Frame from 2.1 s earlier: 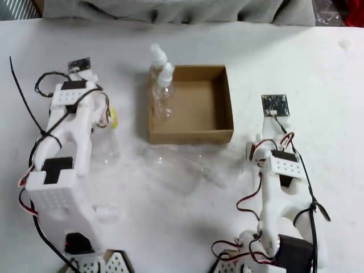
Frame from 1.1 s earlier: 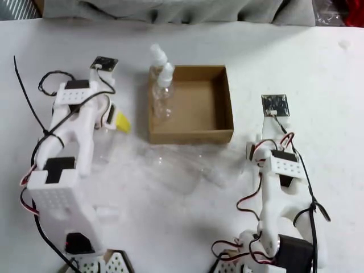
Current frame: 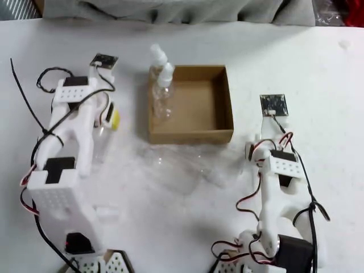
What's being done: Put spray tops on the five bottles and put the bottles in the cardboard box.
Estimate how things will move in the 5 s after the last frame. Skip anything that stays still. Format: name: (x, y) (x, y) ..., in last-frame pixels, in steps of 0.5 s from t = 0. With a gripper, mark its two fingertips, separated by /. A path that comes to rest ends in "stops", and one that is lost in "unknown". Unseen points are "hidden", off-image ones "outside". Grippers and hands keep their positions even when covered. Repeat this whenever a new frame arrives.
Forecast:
clear plastic bottle: (102, 139) (101, 131) (101, 125) (102, 119) (106, 115) (113, 117) (119, 119) (124, 121) (124, 121) (124, 122) (126, 119)
white spray top: hidden hidden hidden hidden hidden hidden hidden (140, 31) (133, 34) (126, 38) (125, 39)
left gripper: (96, 124)/(115, 130) (93, 115)/(114, 121) (90, 110)/(114, 113) (90, 106)/(116, 107) (93, 102)/(120, 105) (101, 104)/(128, 109) (108, 107)/(135, 113) (113, 108)/(140, 116) (113, 109)/(140, 117) (113, 110)/(140, 118) (115, 110)/(134, 116)
right gripper: (260, 154)/(271, 154) (260, 154)/(271, 154) (260, 154)/(271, 154) (272, 138)/(284, 139) (263, 111)/(278, 111) (209, 81)/(232, 77) (155, 51)/(185, 43) (121, 34)/(154, 24) (116, 38)/(145, 27) (111, 41)/(135, 31) (110, 42)/(134, 31)

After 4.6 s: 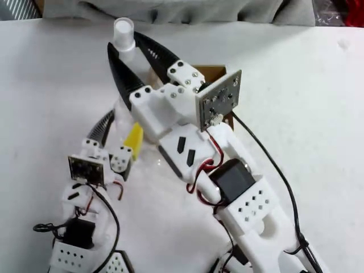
clear plastic bottle: (124, 122) (127, 119) (119, 107) (112, 96) (122, 99) (118, 98) (119, 98) (120, 101) (121, 106) (122, 114) (121, 122)
left gripper: (113, 110)/(140, 118) (116, 110)/(133, 115) (93, 114)/(101, 116) (54, 113)/(59, 113) (64, 98)/(71, 99) (88, 87)/(96, 89) (104, 84)/(113, 87) (110, 87)/(120, 91) (113, 96)/(123, 100) (113, 100)/(125, 105) (111, 110)/(125, 118)

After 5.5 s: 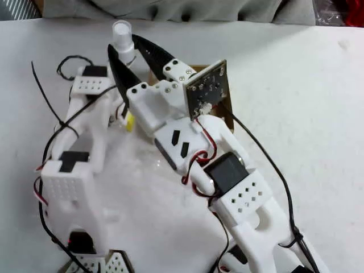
clear plastic bottle: (118, 130) (115, 135) (114, 138) (113, 140) (112, 141) (112, 141) (112, 142) (106, 136) (110, 132) (112, 127) (107, 125)
white spray top: (122, 41) (122, 41) (122, 41) (122, 41) (125, 43) (123, 44) (123, 44) (123, 40) (123, 40) (125, 38) (132, 29)
left gripper: (110, 122)/(130, 131) (106, 135)/(136, 143) (105, 130)/(137, 141) (106, 132)/(131, 142) (106, 134)/(131, 144) (107, 135)/(131, 144) (107, 136)/(127, 145) (103, 121)/(123, 127) (104, 115)/(127, 121) (103, 110)/(129, 115) (97, 107)/(126, 111)
right gripper: (109, 44)/(131, 34) (109, 44)/(131, 34) (109, 44)/(131, 34) (109, 44)/(131, 34) (111, 47)/(133, 37) (110, 47)/(132, 37) (110, 47)/(131, 38) (109, 44)/(132, 34) (110, 43)/(132, 33) (111, 41)/(134, 31) (117, 31)/(142, 27)

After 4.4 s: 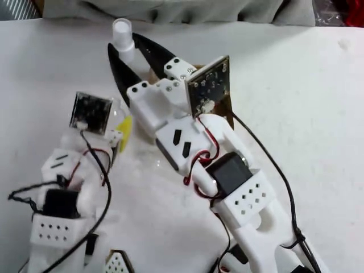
clear plastic bottle: (113, 128) (108, 125) (105, 124) (106, 124) (106, 124) (106, 124) (106, 124) (106, 124) (109, 125) (123, 128) (127, 119)
white spray top: (123, 39) (130, 31) (135, 24) (133, 22) (120, 32) (106, 44) (92, 77) (98, 92) (108, 99) (123, 101) (126, 91)
left gripper: (105, 110)/(130, 115) (98, 107)/(127, 111) (93, 105)/(124, 108) (94, 107)/(125, 110) (94, 107)/(125, 110) (94, 107)/(125, 110) (94, 107)/(125, 110) (95, 107)/(125, 110) (98, 109)/(129, 112) (113, 114)/(143, 118) (117, 106)/(147, 109)
right gripper: (110, 43)/(133, 32) (115, 33)/(140, 28) (119, 25)/(145, 24) (114, 25)/(142, 23) (103, 35)/(129, 30) (91, 48)/(115, 40) (78, 79)/(94, 66) (84, 83)/(92, 78) (115, 99)/(123, 95) (166, 147)/(173, 144) (169, 165)/(175, 161)

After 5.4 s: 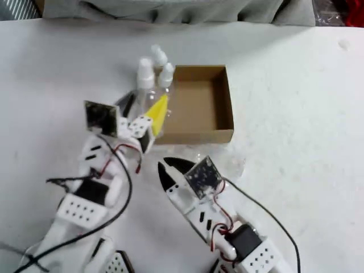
clear plastic bottle: (148, 104) (163, 100) (162, 99) (161, 102) (162, 105) (162, 106) (164, 108) (165, 113) stops
white spray top: (146, 73) (165, 73) (164, 72) (163, 76) (163, 80) (164, 83) (165, 85) (168, 95) (165, 100) stops
left gripper: (135, 91)/(166, 94) (150, 88)/(180, 90) (151, 88)/(179, 89) (150, 91)/(178, 93) (151, 95)/(178, 97) (153, 97)/(179, 101) (155, 97)/(183, 103) (155, 98)/(190, 108) (152, 99)/(188, 110) (147, 106)/(185, 116) (136, 119)/(175, 127)

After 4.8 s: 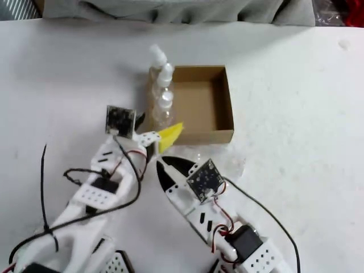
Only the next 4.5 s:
clear plastic bottle: (163, 115) (163, 115) (163, 115) (163, 115) (163, 115) (163, 115) (159, 114) (152, 112) (146, 110) (140, 107)
white spray top: (166, 101) (166, 101) (166, 101) (166, 101) (166, 101) (166, 101) (161, 99) (153, 97) (146, 95) (138, 93)
clear bottle with white spray top: (163, 92) (163, 92) (163, 92) (163, 92) (163, 92) (163, 92) (159, 91) (153, 89) (148, 87) (144, 85)
clear bottle with white spray top: (159, 72) (159, 72) (159, 72) (159, 72) (159, 72) (159, 72) (157, 71) (152, 70) (148, 68) (146, 66)
cardboard box: (191, 105) (191, 105) (191, 105) (191, 105) (191, 105) (191, 105) (187, 104) (181, 104) (176, 103) (170, 103)
left gripper: (145, 112)/(183, 123) (123, 129)/(163, 134) (102, 146)/(142, 146) (94, 155)/(128, 153) (94, 158)/(118, 158) (95, 161)/(108, 163) (96, 163)/(104, 165) stops
right gripper: (158, 160)/(162, 157) (167, 154)/(172, 151) (176, 149)/(181, 145) (190, 140)/(196, 137) (208, 130)/(214, 128) (225, 120)/(232, 119) (227, 118)/(234, 117) (219, 122)/(226, 120) (212, 124)/(218, 123) (208, 123)/(215, 122)

